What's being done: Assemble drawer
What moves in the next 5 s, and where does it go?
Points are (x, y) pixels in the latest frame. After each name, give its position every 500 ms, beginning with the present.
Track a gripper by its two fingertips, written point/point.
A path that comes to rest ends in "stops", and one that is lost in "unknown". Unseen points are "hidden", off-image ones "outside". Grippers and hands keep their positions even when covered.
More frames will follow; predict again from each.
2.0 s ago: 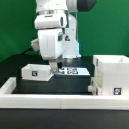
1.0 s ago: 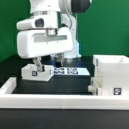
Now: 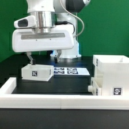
white drawer with knob: (37, 72) (37, 72) (37, 72) (37, 72) (37, 72) (37, 72) (38, 72) (40, 72) (48, 72) (54, 73) (56, 73)
gripper: (35, 65)/(54, 63) (36, 65)/(54, 64) (38, 66)/(54, 66) (39, 69)/(55, 69) (41, 74)/(57, 75) (44, 75)/(58, 75) (49, 75)/(52, 75) (50, 75)/(51, 75) (61, 74)/(62, 74) (66, 74)/(68, 73) (66, 73)/(67, 73)

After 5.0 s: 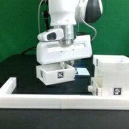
white drawer with knob: (56, 73) (58, 74) (63, 73) (66, 73) (68, 74) (71, 75) (75, 74) (79, 74) (80, 75) (81, 75) (81, 75)
gripper: (66, 73)/(67, 73) (66, 73)/(66, 73) (65, 72)/(65, 72) (65, 71)/(65, 71) (66, 72)/(66, 72) (66, 73)/(66, 72) (70, 72)/(70, 72) (73, 73)/(73, 72) (74, 73)/(74, 73) (76, 73)/(76, 73) (76, 74)/(76, 73)

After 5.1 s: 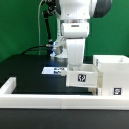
white drawer with knob: (81, 75) (83, 75) (85, 76) (85, 76) (85, 76) (85, 77) (84, 77) (85, 77) (87, 77) (89, 77) (89, 76)
gripper: (76, 74)/(76, 73) (78, 73)/(77, 73) (78, 75)/(78, 74) (78, 75)/(78, 74) (77, 76)/(77, 75) (78, 75)/(78, 75) (77, 75)/(77, 75) (77, 75)/(77, 75) (80, 76)/(80, 75) (82, 75)/(82, 75) (82, 76)/(81, 74)

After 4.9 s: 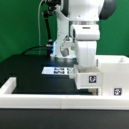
white drawer with knob: (89, 76) (89, 76) (89, 76) (89, 76) (89, 76) (90, 76) (92, 76) (94, 76) (97, 76) (102, 76) (110, 76)
gripper: (82, 76)/(82, 75) (83, 78)/(81, 72) (82, 71)/(80, 64) (72, 69)/(70, 63) (67, 71)/(66, 64) (69, 79)/(68, 71) (76, 81)/(76, 72) (77, 81)/(75, 73) (80, 80)/(78, 72) (84, 81)/(81, 73) (94, 80)/(90, 72)

